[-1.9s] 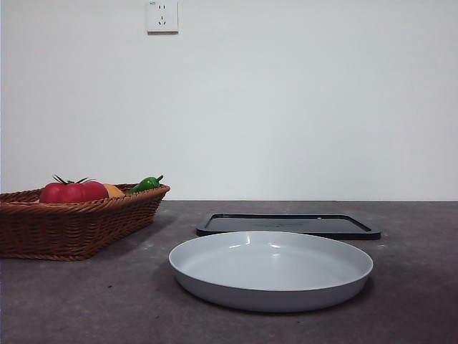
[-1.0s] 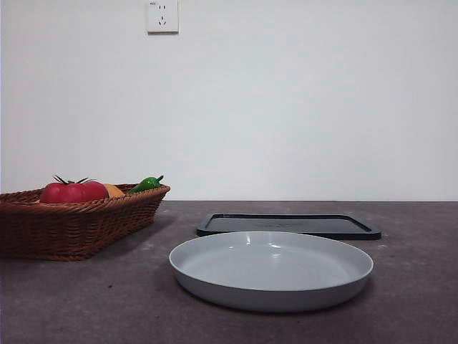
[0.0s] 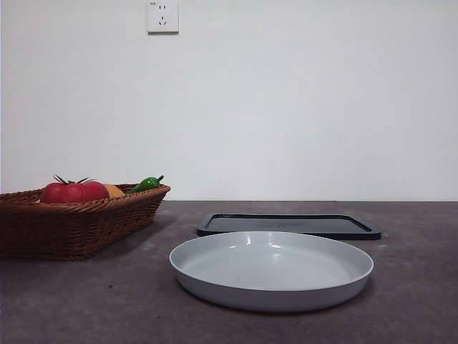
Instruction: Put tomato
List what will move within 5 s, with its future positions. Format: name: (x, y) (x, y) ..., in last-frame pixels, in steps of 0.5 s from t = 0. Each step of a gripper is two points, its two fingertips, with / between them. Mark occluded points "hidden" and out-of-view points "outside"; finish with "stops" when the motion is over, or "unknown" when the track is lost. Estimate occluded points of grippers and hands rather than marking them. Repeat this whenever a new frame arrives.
red tomato: (74, 208) (74, 208) (74, 208) (74, 208) (74, 208) (74, 208) (74, 208) (74, 208) (78, 174) (125, 100) (206, 112)
left gripper: outside outside outside (1, 79)/(61, 49) (32, 129)/(88, 111) (51, 174)/(104, 163) (59, 211)/(109, 204) (61, 213)/(108, 203) (59, 171)/(107, 168) (102, 100)/(151, 87) (183, 115)/(234, 98)

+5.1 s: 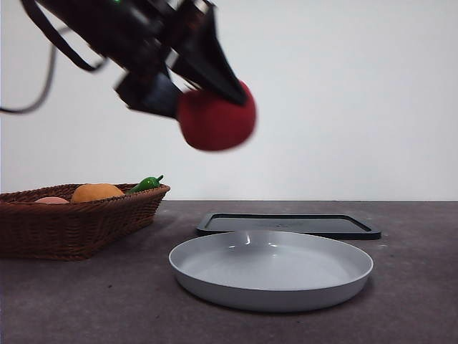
red tomato: (217, 115) (251, 200) (255, 238) (257, 239) (256, 239) (256, 239) (254, 238) (253, 238) (253, 238) (243, 179) (279, 138)
left gripper: (193, 118)/(245, 102) (230, 194)/(283, 190) (234, 223)/(290, 222) (215, 186)/(274, 170) (118, 94)/(170, 55) (57, 78)/(102, 6) (49, 78)/(94, 1) stops
right gripper: outside outside outside outside (419, 0)/(454, 23) (373, 6)/(415, 68) (280, 70)/(329, 113) (218, 189)/(273, 195) (210, 241)/(276, 230) (209, 186)/(267, 174) (255, 140)/(298, 135)

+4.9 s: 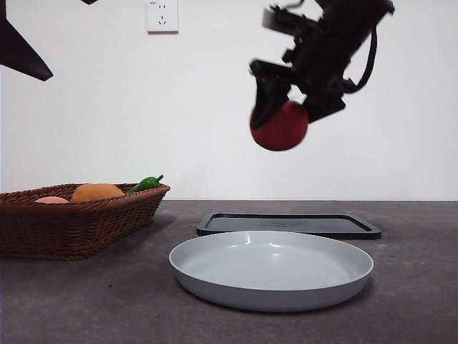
red tomato: (279, 125) (280, 169) (281, 204) stops
left gripper: (49, 78)/(94, 1) (49, 78)/(94, 1) (49, 78)/(94, 1) (49, 78)/(94, 1) (49, 78)/(94, 1) (49, 78)/(94, 1) (53, 72)/(89, 10) (59, 57)/(78, 31) (59, 46)/(69, 39) outside outside
right gripper: (254, 128)/(298, 123) (257, 171)/(298, 166) (259, 206)/(299, 201) (262, 184)/(309, 184) (276, 116)/(323, 125) outside (409, 0)/(428, 31) (415, 3)/(422, 21) (410, 6)/(419, 16) stops

